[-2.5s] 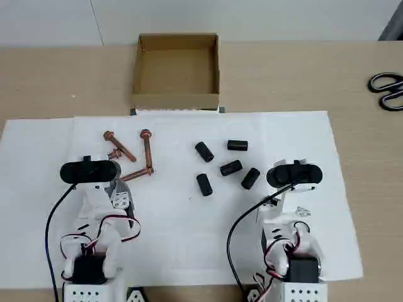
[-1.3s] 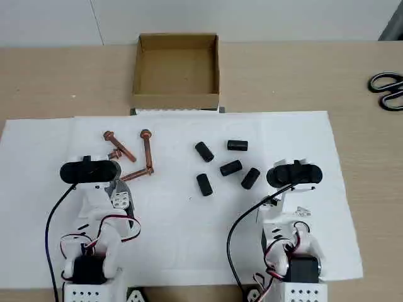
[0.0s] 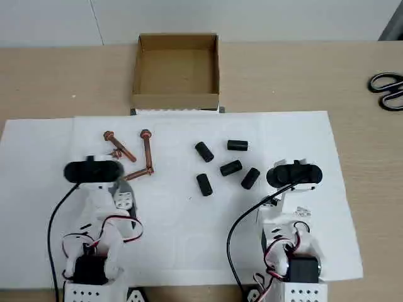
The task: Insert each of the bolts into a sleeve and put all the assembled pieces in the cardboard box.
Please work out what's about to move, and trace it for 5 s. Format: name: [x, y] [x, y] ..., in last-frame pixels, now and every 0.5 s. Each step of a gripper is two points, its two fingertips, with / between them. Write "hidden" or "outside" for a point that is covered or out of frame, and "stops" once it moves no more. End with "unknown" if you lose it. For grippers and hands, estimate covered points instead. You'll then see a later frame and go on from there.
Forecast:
left gripper: [113, 164]/[118, 164] [134, 167]/[140, 169] [143, 168]/[150, 169] [145, 167]/[154, 169] [147, 166]/[159, 169] [144, 165]/[158, 168] [136, 164]/[152, 167] [136, 164]/[152, 167] [135, 164]/[152, 167] [135, 164]/[152, 167] [134, 160]/[151, 163]
right gripper: [276, 165]/[282, 165] [276, 165]/[282, 165] [263, 167]/[269, 166] [258, 169]/[267, 168] [253, 170]/[265, 170] [251, 168]/[266, 170] [251, 162]/[270, 169] [247, 168]/[267, 175] [243, 174]/[263, 181] [247, 176]/[263, 182] [251, 174]/[266, 180]

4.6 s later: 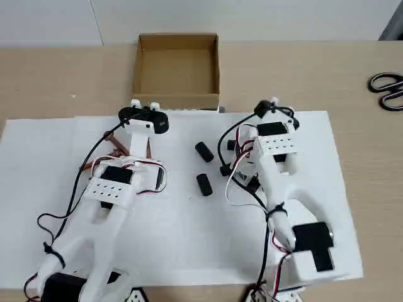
black sleeve: [254, 182] [258, 179] [263, 176] [266, 176] [269, 182] [271, 187] [273, 191] stops
left gripper: [135, 164]/[152, 167] [134, 159]/[150, 162] [132, 154]/[149, 157] [132, 150]/[149, 153] [134, 148]/[152, 152] [137, 145]/[155, 150] [137, 143]/[155, 147] [136, 140]/[153, 143] [135, 137]/[151, 139] [135, 138]/[150, 139] [137, 140]/[149, 142]
right gripper: [248, 176]/[263, 182] [252, 173]/[266, 179] [256, 170]/[270, 176] [259, 171]/[274, 176] [261, 177]/[276, 182] [263, 183]/[278, 188] [264, 186]/[280, 191] stops

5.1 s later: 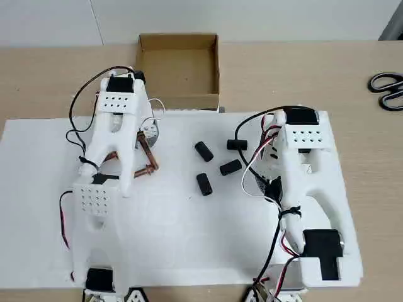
copper bolt: [147, 150] [149, 150] [150, 145] [151, 137] [148, 127] [131, 147] [137, 151] [143, 155] [155, 161] [168, 169] [171, 174]
black sleeve: [273, 191] [273, 191] [275, 183] [276, 177] hidden [274, 177] [245, 182] [215, 187] [197, 189] [193, 191] [188, 193]
left gripper: [138, 141]/[149, 142] [140, 144]/[149, 142] [143, 137]/[151, 136] [146, 128]/[154, 127] [144, 117]/[153, 117] [124, 139]/[136, 141] [128, 143]/[140, 144] [133, 147]/[144, 147] [144, 153]/[154, 152] [157, 160]/[167, 158] [160, 164]/[171, 161]
right gripper: [264, 186]/[280, 191] [264, 186]/[280, 191] [267, 178]/[282, 183] [272, 171]/[287, 177] [282, 174]/[297, 178] [266, 180]/[282, 174] [237, 186]/[252, 178] [207, 192]/[222, 182] [189, 195]/[203, 184] [183, 195]/[199, 184] [180, 197]/[194, 184]

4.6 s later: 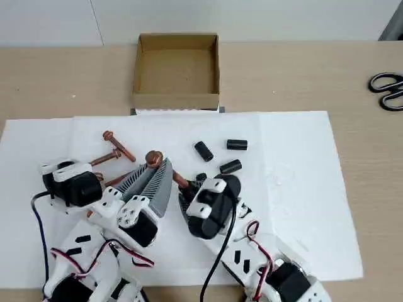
copper bolt: [169, 171] [172, 174] [181, 186] [186, 193] [190, 195] [193, 197] [220, 185] [254, 165] [256, 146] hidden hidden
black sleeve: [191, 192] [188, 194] [187, 194] [187, 194] [190, 196] [193, 198] [219, 186] [254, 166] [252, 138] [234, 88] [215, 38]
left gripper: [157, 161]/[167, 159] [161, 164]/[171, 162] [171, 175]/[181, 175] [176, 181]/[188, 184] [176, 181]/[195, 191] [164, 175]/[188, 183] [142, 168]/[158, 171] [123, 166]/[129, 166] [127, 167]/[133, 168] stops
right gripper: [181, 196]/[197, 184] [180, 197]/[193, 184] [180, 198]/[193, 184] [181, 198]/[192, 184] [183, 199]/[194, 183] [183, 200]/[195, 183] [207, 186]/[221, 175] [240, 164]/[257, 159] [238, 138]/[255, 133] [224, 90]/[239, 86] [210, 42]/[222, 38]

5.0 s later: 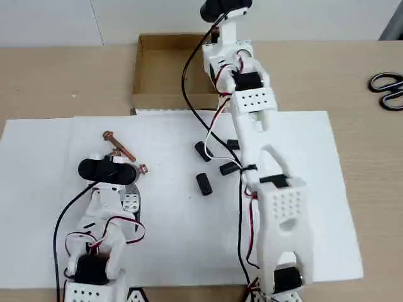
black sleeve: [215, 38] hidden hidden hidden hidden [208, 82] stops
right gripper: [210, 42]/[222, 38] [205, 56]/[219, 53] [201, 70]/[215, 67] [196, 86]/[215, 81] [181, 123]/[203, 116] [183, 156]/[205, 148] [184, 166]/[206, 158] [187, 174]/[208, 165] [190, 181]/[211, 172] [192, 182]/[213, 173] [198, 180]/[219, 172]

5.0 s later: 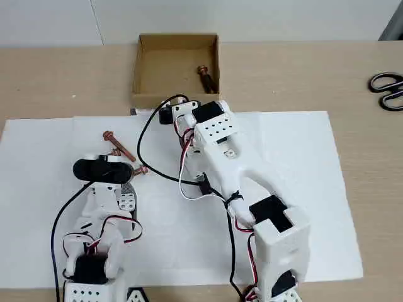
black sleeve: [204, 184] [204, 184] [204, 186] [204, 179] [233, 169] [262, 184] [285, 205] [300, 213] stops
left gripper: [122, 166]/[128, 167] [122, 166]/[128, 167] [122, 166]/[128, 167] [122, 166]/[128, 167] [118, 163]/[124, 164] [110, 153]/[117, 154] [111, 152]/[120, 160] [119, 159]/[128, 171] [122, 162]/[131, 175] [126, 165]/[135, 179] [129, 169]/[135, 179]
right gripper: [198, 180]/[219, 172] [193, 182]/[212, 175] [196, 186]/[210, 179] [196, 179]/[210, 172] [225, 167]/[240, 163] [254, 182]/[270, 179] [277, 201]/[292, 201] [293, 208]/[309, 209] stops

